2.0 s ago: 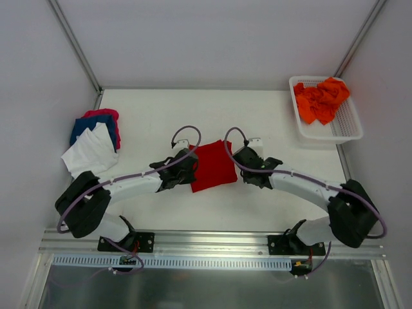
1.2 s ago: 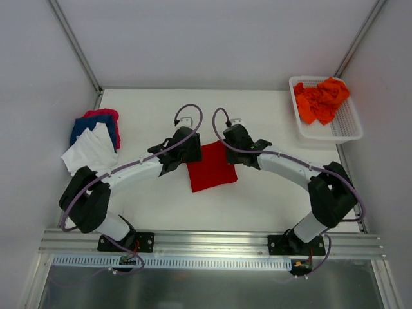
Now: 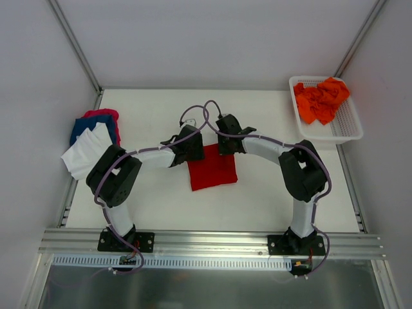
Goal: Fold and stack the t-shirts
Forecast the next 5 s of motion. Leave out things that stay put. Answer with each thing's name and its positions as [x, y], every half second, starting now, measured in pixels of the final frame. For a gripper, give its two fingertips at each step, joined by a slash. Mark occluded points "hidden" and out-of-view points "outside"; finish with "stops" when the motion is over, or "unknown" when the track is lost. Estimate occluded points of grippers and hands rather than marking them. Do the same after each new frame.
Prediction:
folded red t-shirt: [212, 166] [214, 165] [214, 165] [221, 161] [226, 159] [225, 160] [216, 164] stops
robot's left gripper: [195, 155]/[204, 154] [197, 154]/[205, 154] [197, 155]/[205, 154] [196, 155]/[204, 155] [194, 156]/[202, 155] [189, 155]/[197, 154] [180, 148]/[194, 146] [163, 150]/[182, 147] [183, 167]/[199, 166] [171, 169]/[187, 167] [176, 186]/[194, 182]
robot's right gripper: [222, 152]/[223, 152] [222, 152]/[222, 152] [212, 144]/[212, 144] [212, 147]/[212, 147] [238, 146]/[238, 146] [233, 147]/[233, 147] [212, 148]/[212, 148] [236, 137]/[261, 131] [227, 182]/[246, 174] [228, 179]/[248, 173] [238, 186]/[261, 183]

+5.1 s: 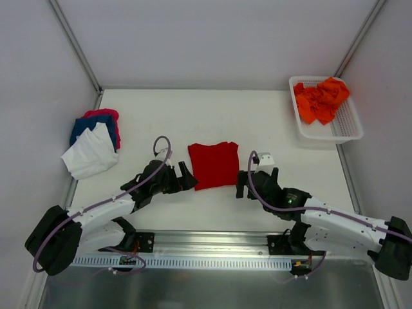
robot's left gripper: [180, 184]/[197, 181] [194, 186]/[207, 183] [192, 184]/[207, 181] [198, 184]/[211, 181] [199, 185]/[211, 181] [188, 190]/[202, 185] [187, 191]/[202, 186] stops
robot's right gripper: [238, 184]/[260, 182] [236, 177]/[255, 180] [224, 170]/[240, 174] [224, 172]/[239, 176] [224, 173]/[239, 176] [227, 178]/[244, 180] [218, 192]/[237, 193] [207, 186]/[225, 187] [205, 185]/[225, 185] [201, 187]/[223, 183] [210, 197]/[230, 196]

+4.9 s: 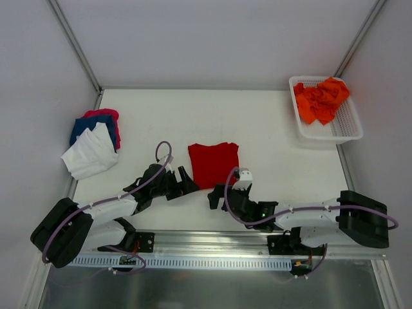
robot's left gripper: [186, 192]/[199, 187] [180, 194]/[194, 189] [174, 196]/[189, 191] [174, 196]/[189, 191] [174, 194]/[190, 189] [179, 192]/[194, 186] [182, 193]/[196, 187] [188, 199]/[198, 191] [203, 198]/[211, 188] [212, 193]/[218, 183] [203, 188]/[215, 179]
robot's right gripper: [208, 195]/[229, 193] [203, 188]/[220, 192] [209, 183]/[226, 189] [219, 177]/[232, 186] [209, 178]/[229, 180] [215, 182]/[239, 182] [205, 195]/[228, 193] [203, 195]/[226, 193] [207, 194]/[231, 192] [213, 193]/[236, 191] [214, 193]/[238, 190]

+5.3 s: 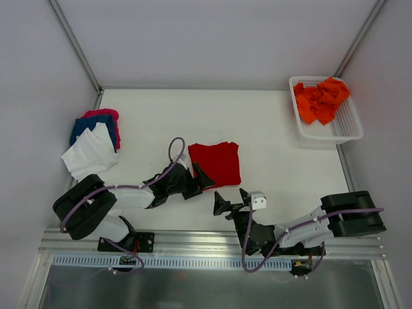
robot's left gripper: [202, 191]/[215, 182] [200, 196]/[214, 188] [203, 195]/[217, 186] [206, 192]/[218, 182] [199, 190]/[212, 179] [178, 185]/[195, 180] [175, 184]/[194, 179] [176, 183]/[194, 179] [179, 181]/[197, 177] [173, 177]/[191, 174] [183, 178]/[196, 175]
robot's right gripper: [216, 192]/[240, 189] [217, 192]/[241, 189] [217, 192]/[241, 189] [220, 191]/[243, 189] [227, 192]/[250, 189] [213, 155]/[239, 151] [267, 95]/[283, 88] [311, 50]/[332, 53] [273, 28]/[301, 19] [246, 165]/[262, 169] [250, 179]/[266, 184]

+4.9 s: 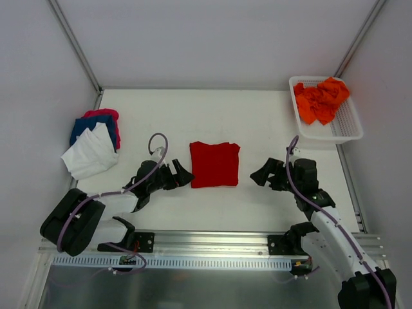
folded red t-shirt: [215, 165] [215, 165] [215, 165] [212, 166] [209, 166] [209, 167] [210, 168] [211, 168] [212, 169] [209, 170] [190, 176]
robot's left gripper: [181, 179]/[194, 175] [194, 176]/[201, 170] [194, 176]/[201, 171] [194, 174]/[201, 170] [194, 175]/[202, 170] [199, 173]/[203, 169] [202, 171]/[202, 171] [203, 169]/[203, 169] [204, 168]/[205, 167] [188, 175]/[202, 169] [166, 184]/[184, 178]
robot's right gripper: [251, 175]/[267, 178] [248, 178]/[262, 184] [239, 171]/[252, 177] [224, 164]/[233, 169] [214, 167]/[223, 171] [208, 170]/[218, 174] [208, 173]/[219, 175] [212, 176]/[224, 177] [212, 179]/[225, 180] [212, 181]/[225, 181] [210, 183]/[223, 182]

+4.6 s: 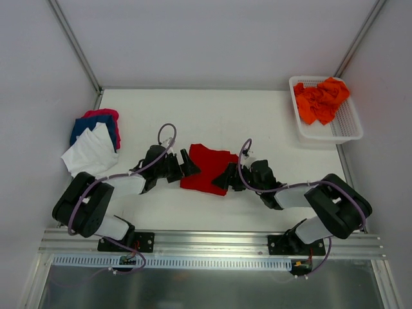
folded red t-shirt: [209, 170] [188, 177] [179, 178] [178, 178] [178, 178] [188, 181] [202, 183] stops
robot's left gripper: [185, 176]/[200, 170] [165, 185]/[182, 178] [149, 183]/[168, 173] [158, 178]/[177, 170] [156, 176]/[176, 169] [154, 177]/[174, 170] [161, 187]/[180, 181] [180, 190]/[193, 186] [184, 192]/[195, 187] [192, 190]/[200, 183] [183, 197]/[194, 190]
robot's right gripper: [212, 181]/[225, 181] [209, 183]/[222, 182] [207, 184]/[221, 182] [202, 178]/[204, 177] [178, 173]/[178, 173] [188, 182]/[188, 182] [205, 184]/[205, 184] stops

